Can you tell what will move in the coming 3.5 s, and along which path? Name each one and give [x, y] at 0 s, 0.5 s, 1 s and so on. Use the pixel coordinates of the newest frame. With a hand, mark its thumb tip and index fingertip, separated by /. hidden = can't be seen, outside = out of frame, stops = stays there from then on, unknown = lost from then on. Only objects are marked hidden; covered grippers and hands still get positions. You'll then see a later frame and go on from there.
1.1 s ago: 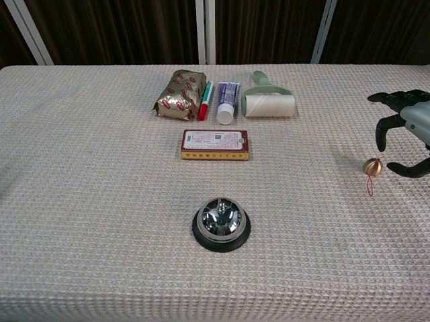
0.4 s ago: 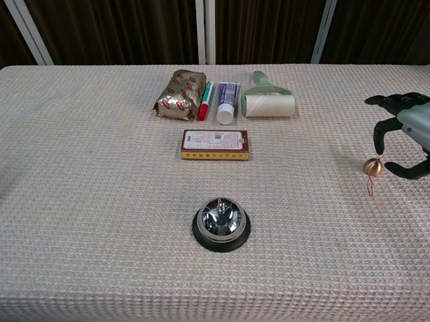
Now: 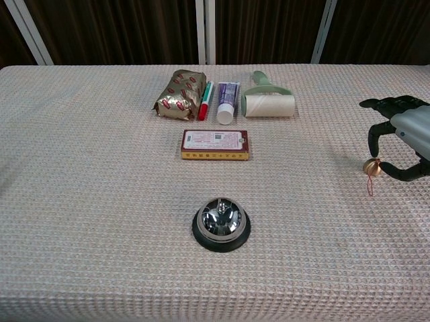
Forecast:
small golden bell with red string: [372, 168] [372, 168] [372, 168] [370, 162] [368, 139] [381, 136] [385, 158] [383, 170]
right robot hand: [381, 164]/[374, 156] [381, 162]/[375, 155] [381, 162]/[377, 157] [378, 155]/[375, 150] [378, 133]/[376, 128] [393, 130]/[390, 125] [392, 153]/[389, 148] [392, 164]/[387, 159]

